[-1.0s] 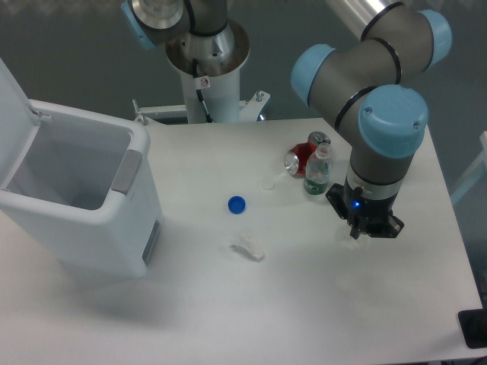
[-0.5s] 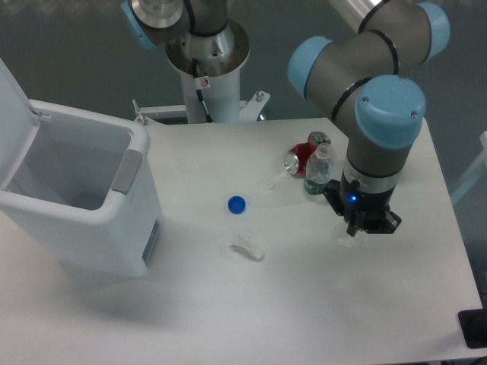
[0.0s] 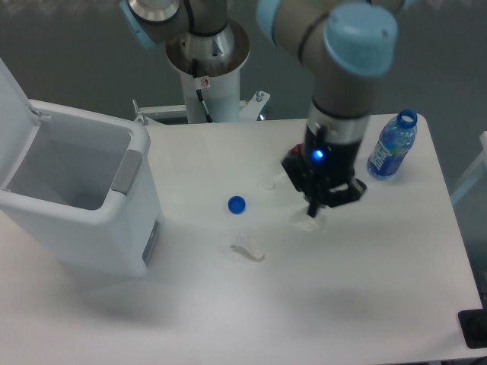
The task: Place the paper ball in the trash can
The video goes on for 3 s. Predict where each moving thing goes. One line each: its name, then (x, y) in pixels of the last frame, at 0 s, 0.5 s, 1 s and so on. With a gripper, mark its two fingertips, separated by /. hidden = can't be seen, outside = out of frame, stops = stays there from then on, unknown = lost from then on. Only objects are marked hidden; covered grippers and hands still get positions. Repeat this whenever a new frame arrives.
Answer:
white crumpled paper ball: (309, 221) (219, 193) (134, 168) (106, 187) hidden hidden hidden
gripper: (317, 212)/(317, 212) (232, 185)/(232, 185) (133, 149)/(133, 149) (86, 153)/(76, 147) (115, 156)/(69, 126) (228, 185)/(184, 162) (298, 215)/(259, 191)

